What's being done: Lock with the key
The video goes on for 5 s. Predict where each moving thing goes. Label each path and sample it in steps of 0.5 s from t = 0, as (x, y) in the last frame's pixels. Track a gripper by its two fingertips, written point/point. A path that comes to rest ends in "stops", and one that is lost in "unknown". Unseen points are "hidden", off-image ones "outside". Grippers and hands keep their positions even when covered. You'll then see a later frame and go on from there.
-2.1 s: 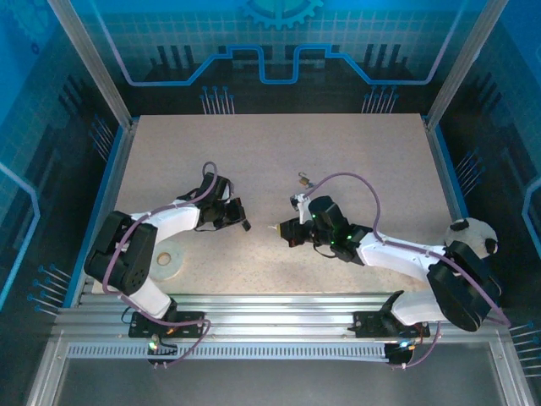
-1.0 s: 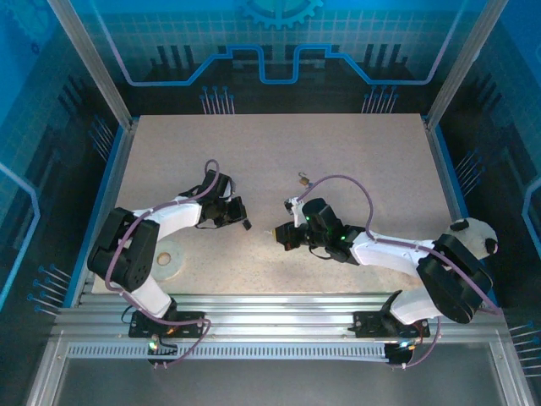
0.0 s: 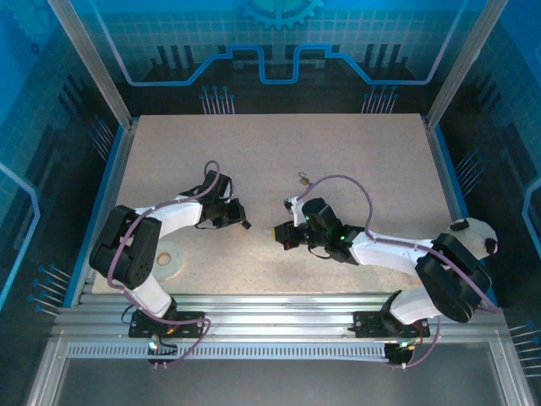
bunch of silver keys: (270, 232) (271, 232) (269, 231) (265, 228) (263, 227) (261, 225) (255, 222) stops
robot's left gripper: (239, 218)/(242, 217) (239, 216)/(243, 215) (240, 212)/(243, 210) (228, 203)/(238, 198) (208, 210)/(233, 201) (203, 209)/(229, 200) (204, 209)/(229, 199) (204, 209)/(229, 200) (204, 209)/(229, 200) (206, 210)/(231, 201) (213, 211)/(239, 204)
robot's right gripper: (274, 231)/(274, 231) (274, 232)/(274, 232) (273, 232)/(273, 232) (270, 232)/(270, 232) (264, 223)/(264, 223) (264, 225)/(264, 225) (257, 219)/(257, 219) (253, 218)/(259, 219) (252, 211)/(272, 211) (279, 193)/(310, 190) (336, 210)/(367, 213)

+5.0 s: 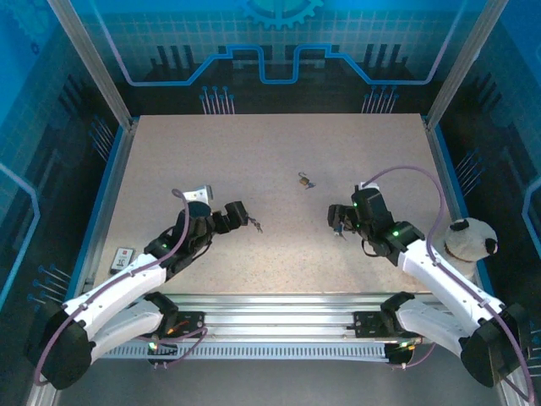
robot's right gripper: (336, 210)/(367, 213) (339, 225)/(362, 227) (337, 231)/(354, 232) (333, 229)/(347, 229) (333, 227)/(346, 227) (333, 228)/(345, 228) (333, 227)/(344, 227) stops

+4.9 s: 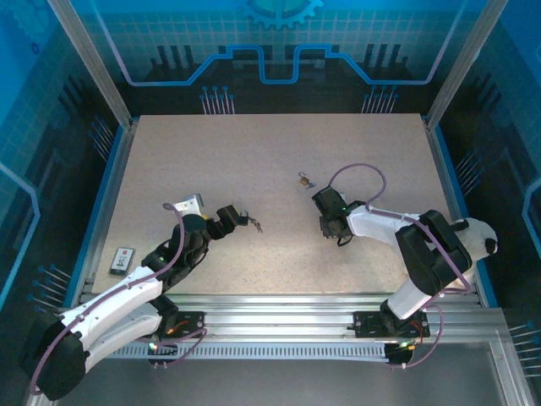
robot's left gripper: (206, 216)/(231, 207) (205, 216)/(230, 207) (205, 216)/(230, 207) (205, 216)/(230, 208) (205, 216)/(231, 208) (212, 218)/(236, 208) (233, 216)/(255, 205) (256, 215)/(274, 204) (273, 220)/(286, 210) (285, 221)/(295, 213) (292, 221)/(300, 215)
robot's right gripper: (333, 227)/(340, 227) (328, 228)/(337, 227) (328, 229)/(337, 228) (328, 229)/(335, 229) (321, 231)/(328, 231) (312, 230)/(319, 229) (309, 231)/(315, 230) (306, 232)/(312, 231) stops

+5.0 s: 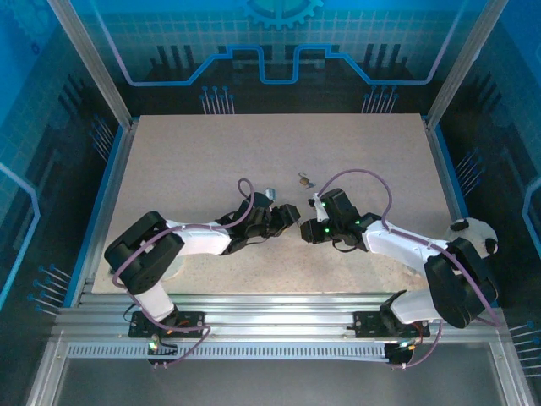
robot's right gripper: (303, 231)/(309, 230) (303, 231)/(309, 230) (303, 232)/(309, 231) (303, 232)/(309, 231) (303, 232)/(309, 231) (303, 233)/(309, 231) (301, 233)/(309, 232) (299, 232)/(311, 230) (300, 233)/(321, 227) stops

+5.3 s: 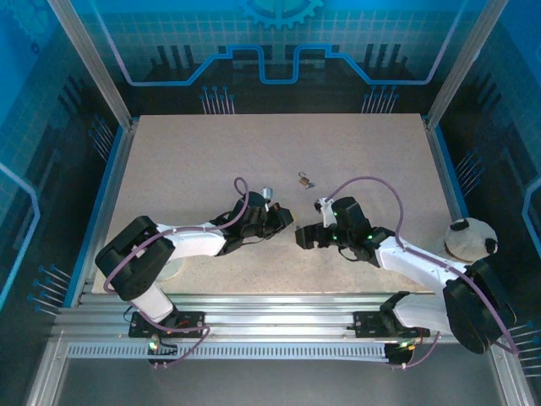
robot's right gripper: (297, 234)/(317, 228) (299, 234)/(312, 230) (299, 234)/(309, 231) (299, 234)/(308, 232) (299, 234)/(306, 232) (300, 234)/(305, 233) (300, 234)/(304, 233) (301, 234)/(303, 233) (300, 234)/(301, 233) (297, 234)/(297, 234) (293, 234)/(293, 234)

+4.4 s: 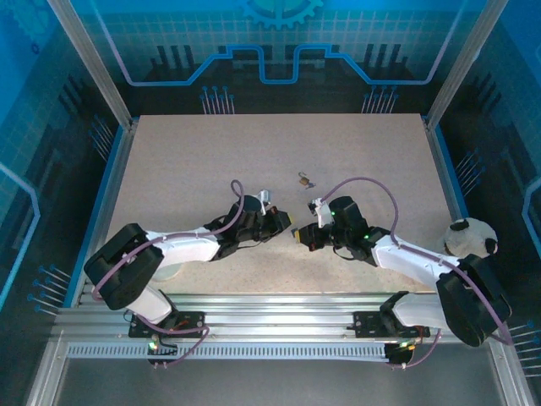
blue padlock with keys: (294, 231) (290, 231) (286, 232) (284, 232) stops
robot's left gripper: (292, 221)/(292, 221) (287, 220)/(287, 220) (284, 219)/(284, 219) stops
robot's right gripper: (298, 233)/(298, 233) (293, 234)/(293, 234) (290, 234)/(290, 234) (289, 235)/(289, 235) stops

